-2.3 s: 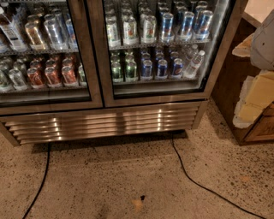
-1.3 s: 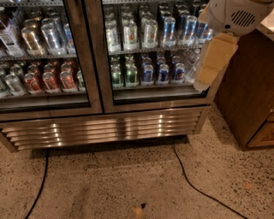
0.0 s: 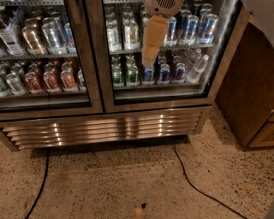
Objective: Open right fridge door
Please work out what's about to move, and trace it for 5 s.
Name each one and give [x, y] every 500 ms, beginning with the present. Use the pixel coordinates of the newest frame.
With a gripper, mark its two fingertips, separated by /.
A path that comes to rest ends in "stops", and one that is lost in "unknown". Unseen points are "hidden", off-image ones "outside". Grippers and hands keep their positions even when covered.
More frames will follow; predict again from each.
robot gripper with yellow fingers: [148, 68]/[148, 15] [142, 68]/[144, 19] [133, 75]/[138, 35] [126, 82]/[133, 50] [125, 80]/[132, 49] [123, 71]/[128, 35] [119, 69]/[124, 34] [113, 67]/[118, 37] [108, 63]/[113, 35] [105, 58]/[111, 30] [104, 53]/[112, 27]

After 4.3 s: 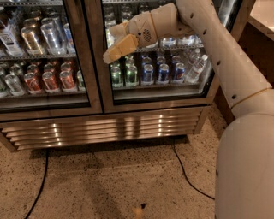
robot gripper with yellow fingers: [106, 59]/[110, 31] [105, 54]/[111, 28] [106, 42]/[116, 16] [107, 31]/[120, 5] [106, 28]/[116, 6] [99, 24]/[107, 4] [88, 18]/[94, 6] [75, 12]/[81, 6] [73, 7]/[80, 4] [71, 3]/[78, 2] [71, 1]/[79, 0]

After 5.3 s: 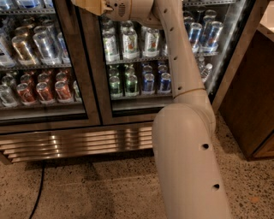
robot gripper with yellow fingers: [73, 0]/[79, 0] [73, 0]/[79, 0] [73, 0]/[79, 0] [74, 0]/[80, 0] [74, 0]/[80, 0] [71, 1]/[78, 0] [68, 5]/[75, 2] [66, 7]/[73, 3] [66, 5]/[74, 2] [67, 6]/[74, 2] [67, 8]/[74, 3]

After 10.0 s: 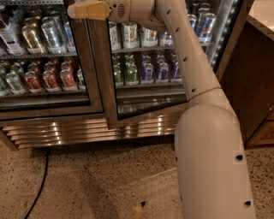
robot gripper with yellow fingers: [69, 11]/[76, 3] [69, 11]/[76, 3] [68, 12]/[76, 2] [68, 12]/[76, 2] [68, 13]/[76, 2] [66, 13]/[77, 2] [66, 13]/[77, 1] [65, 13]/[77, 1] [64, 12]/[76, 1] [64, 8]/[72, 4] [68, 3]/[75, 1]

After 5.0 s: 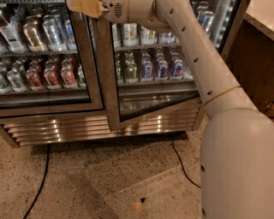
robot gripper with yellow fingers: [68, 3]/[75, 1] [73, 1]/[79, 0] [70, 2]/[77, 1] [70, 2]/[77, 1] [70, 2]/[77, 1] [62, 7]/[70, 4] [60, 9]/[68, 4] [62, 7]/[70, 3] [63, 5]/[71, 2] [64, 4]/[72, 2] [67, 2]/[75, 0]

